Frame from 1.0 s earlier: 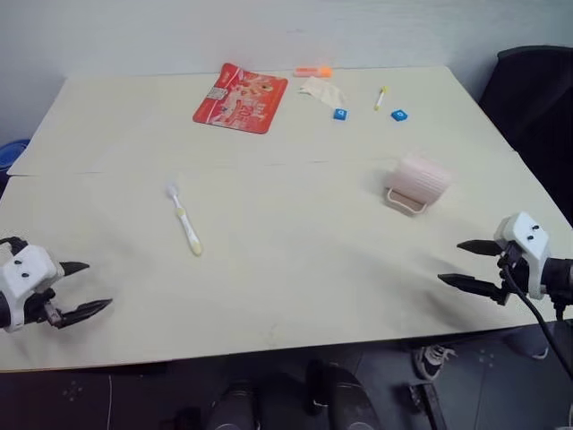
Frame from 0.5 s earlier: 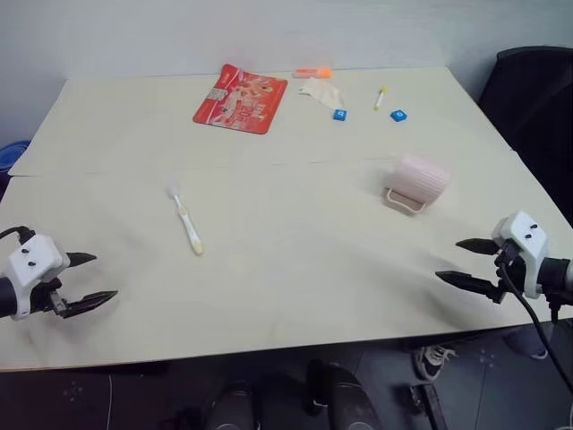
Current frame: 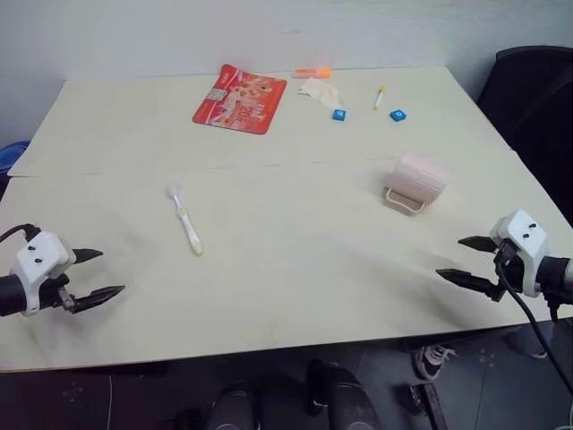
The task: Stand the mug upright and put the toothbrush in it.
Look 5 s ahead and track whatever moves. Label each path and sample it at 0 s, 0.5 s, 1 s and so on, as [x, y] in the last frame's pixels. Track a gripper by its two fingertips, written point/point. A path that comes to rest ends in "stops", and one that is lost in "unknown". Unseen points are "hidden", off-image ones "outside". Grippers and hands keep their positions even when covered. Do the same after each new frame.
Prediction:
pink mug: [417, 184] [417, 184] [415, 183] [412, 181] [413, 182] [415, 183] [398, 178] [368, 168] [262, 211] [267, 218] [272, 216]
white and yellow toothbrush: [185, 220] [185, 220] [182, 220] [179, 221] [186, 219] [194, 216] [192, 216] [187, 217] [198, 214] stops
left gripper: [103, 253]/[125, 287] [138, 235]/[157, 271] [233, 232]/[235, 283] [239, 228]/[242, 279] [236, 223]/[240, 274] [233, 218]/[238, 269] [226, 211]/[234, 262] [216, 203]/[227, 254] [184, 195]/[203, 242] [195, 214]/[211, 260] [196, 199]/[204, 216]
right gripper: [457, 241]/[435, 271] [442, 219]/[420, 252] [395, 191]/[376, 219] [389, 185]/[371, 212] [387, 185]/[369, 212] [385, 185]/[366, 211] [369, 187]/[358, 200] [350, 181]/[344, 186] [248, 221]/[240, 228] [282, 248]/[273, 275] [323, 195]/[315, 240]

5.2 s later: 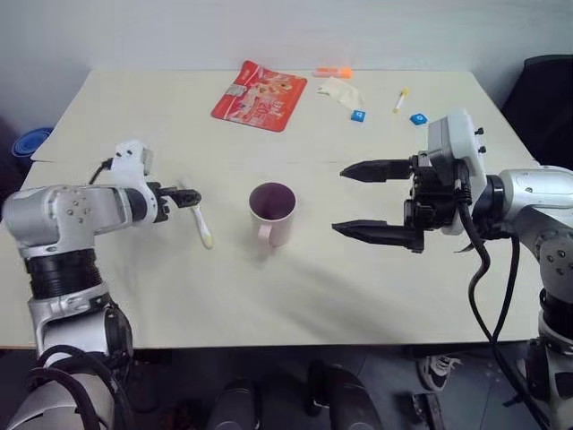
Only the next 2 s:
white and yellow toothbrush: [198, 214] [200, 214] [200, 182] [259, 127] [295, 167]
left gripper: [196, 193]/[201, 198] [204, 204]/[209, 209] [205, 177]/[208, 180] [262, 133]/[265, 137] [284, 153]/[294, 164]
right gripper: [339, 174]/[331, 226] [341, 165]/[330, 219] [353, 175]/[339, 223] [377, 174]/[355, 213] [384, 174]/[358, 209]

